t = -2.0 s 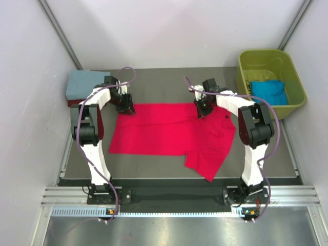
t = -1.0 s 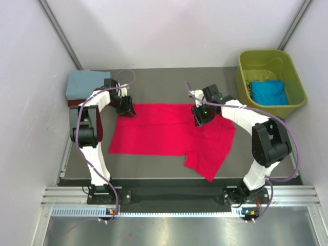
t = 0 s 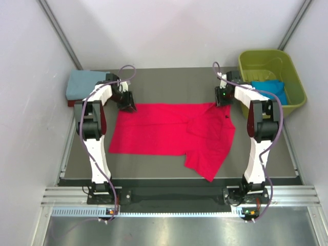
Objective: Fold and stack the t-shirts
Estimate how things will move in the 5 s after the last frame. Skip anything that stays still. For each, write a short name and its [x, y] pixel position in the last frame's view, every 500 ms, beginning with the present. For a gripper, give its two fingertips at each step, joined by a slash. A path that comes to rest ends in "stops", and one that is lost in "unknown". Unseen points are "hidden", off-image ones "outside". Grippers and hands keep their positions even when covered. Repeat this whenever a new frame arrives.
red t-shirt: [177, 133] [181, 128] [181, 127] [181, 127] [181, 127] [181, 127] [181, 126] [180, 122] [180, 118] [179, 115] [179, 115]
robot's left gripper: [132, 112]/[137, 111] [132, 107]/[136, 106] [129, 98]/[134, 97] [110, 103]/[118, 100] [116, 109]/[124, 106] [122, 107]/[124, 106] [124, 103]/[124, 103] [125, 96]/[125, 96] [122, 92]/[129, 90] [114, 91]/[123, 89] [113, 103]/[122, 101]
robot's right gripper: [217, 106]/[222, 106] [219, 96]/[224, 95] [218, 94]/[224, 94] [218, 94]/[224, 94] [217, 94]/[223, 94] [218, 95]/[223, 94] [220, 94]/[221, 94] [220, 91]/[221, 91] [217, 89]/[222, 88] [216, 83]/[224, 79] [210, 147]/[212, 140]

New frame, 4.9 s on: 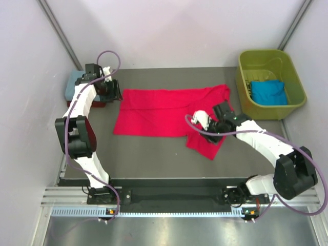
red t-shirt: [179, 115] [179, 115] [179, 115] [179, 115] [179, 115] [179, 115] [179, 114] [178, 114] [178, 110] [177, 107] [177, 104]
robot's left gripper: [113, 102]/[123, 100] [114, 110]/[123, 107] [114, 110]/[123, 107] [112, 111]/[121, 108] [108, 127]/[116, 121] [111, 132]/[117, 127] [112, 136]/[117, 132] [115, 132]/[115, 132] [114, 119]/[114, 119] [116, 109]/[116, 109] [118, 101]/[118, 101]
robot's right gripper: [209, 141]/[211, 134] [213, 159]/[214, 153] [213, 161]/[213, 154] [212, 159]/[212, 155] [213, 152]/[213, 152] [215, 147]/[215, 147] [216, 145]/[216, 145] [219, 141]/[219, 141] [219, 116]/[219, 116] [222, 100]/[222, 100] [216, 87]/[216, 87]

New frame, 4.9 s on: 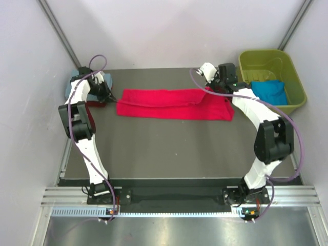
red t-shirt: [177, 104] [177, 104] [177, 103] [176, 103] [176, 103] [177, 103] [178, 103] [178, 105] [177, 109] [176, 111] [175, 112]
robot's left gripper: [117, 101]/[117, 101] [119, 100]/[119, 100] [120, 97]/[120, 97] [116, 99]/[124, 95] [116, 106]/[124, 101] [118, 111]/[126, 107] [124, 109]/[131, 107] [126, 113]/[126, 113] [130, 135]/[130, 135] [134, 145]/[134, 145] [133, 145]/[140, 145]
robot's right gripper: [217, 87]/[217, 87] [214, 87]/[214, 87] [216, 84]/[217, 84] [216, 87]/[217, 85] [212, 88]/[221, 83] [213, 105]/[221, 106] [211, 104]/[219, 107] [211, 104]/[219, 107] [208, 97]/[215, 100] [201, 83]/[208, 87] [197, 80]/[204, 84]

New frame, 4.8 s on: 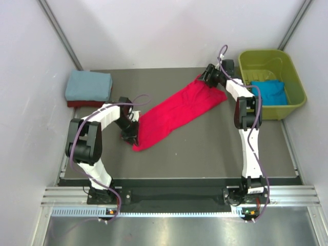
red t-shirt: [176, 111] [174, 113] [171, 115] [168, 116] [166, 112] [165, 111] [165, 111] [166, 112] [170, 115] stops
robot's left gripper: [136, 146]/[138, 146] [131, 137]/[138, 137] [128, 131]/[134, 131] [127, 130]/[133, 130] [129, 138]/[134, 138] [128, 136]/[135, 136] [120, 134]/[127, 134] [128, 141]/[128, 141] [139, 150]/[139, 150] [131, 145]/[141, 146] [146, 137]/[146, 137]
robot's right gripper: [197, 80]/[203, 83] [206, 75]/[213, 79] [210, 108]/[217, 113] [208, 97]/[214, 101] [205, 87]/[208, 89] [201, 84]/[204, 85] [201, 84]/[204, 85] [203, 85]/[204, 85] [199, 79]/[199, 79] [197, 81]/[205, 84] [202, 79]/[212, 82]

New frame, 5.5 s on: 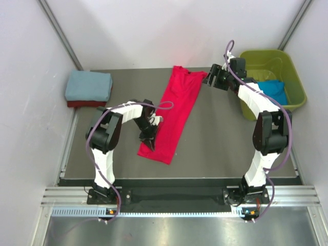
red t-shirt: [172, 115] [174, 117] [176, 120] [179, 121] [180, 121] [181, 120] [181, 120] [181, 120] [181, 120] [181, 119] [181, 116]
robot's left gripper: [154, 151]/[154, 151] [168, 160]/[168, 160] [173, 164]/[173, 164] [180, 165]/[180, 165] [186, 161]/[186, 161] [182, 155]/[184, 157] [147, 135]/[156, 134] [153, 152]/[161, 148] [156, 159]/[163, 153] [161, 162]/[166, 158] [163, 162]/[163, 162]
robot's right gripper: [204, 83]/[214, 85] [208, 80]/[218, 83] [218, 80]/[228, 84] [222, 83]/[233, 88] [228, 87]/[238, 91] [230, 93]/[241, 98] [212, 136]/[220, 144] [200, 151]/[208, 159] [192, 157]/[199, 164] [190, 159]/[196, 165] [193, 163]/[193, 163]

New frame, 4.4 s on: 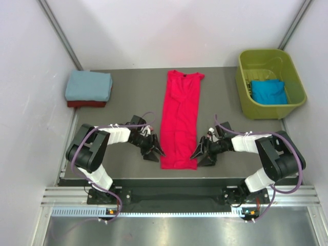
red t-shirt: [181, 120] [181, 117] [181, 113] [182, 107] [182, 103] stops
robot's left gripper: [159, 161]/[165, 156] [163, 162]/[163, 161] [165, 155]/[165, 155] [169, 124]/[169, 124] [172, 111]/[172, 111] [168, 101]/[168, 101] [164, 102]/[170, 100] [157, 119]/[164, 115] [158, 125]/[164, 121] [162, 126]/[168, 122] [165, 127]/[170, 123]
robot's right gripper: [190, 158]/[197, 165] [192, 162]/[194, 164] [193, 155]/[193, 155] [197, 128]/[197, 128] [199, 111]/[199, 111] [195, 104]/[195, 104] [192, 100]/[197, 102] [178, 105]/[183, 107] [176, 113]/[181, 115] [175, 114]/[181, 116] [182, 96]/[187, 98]

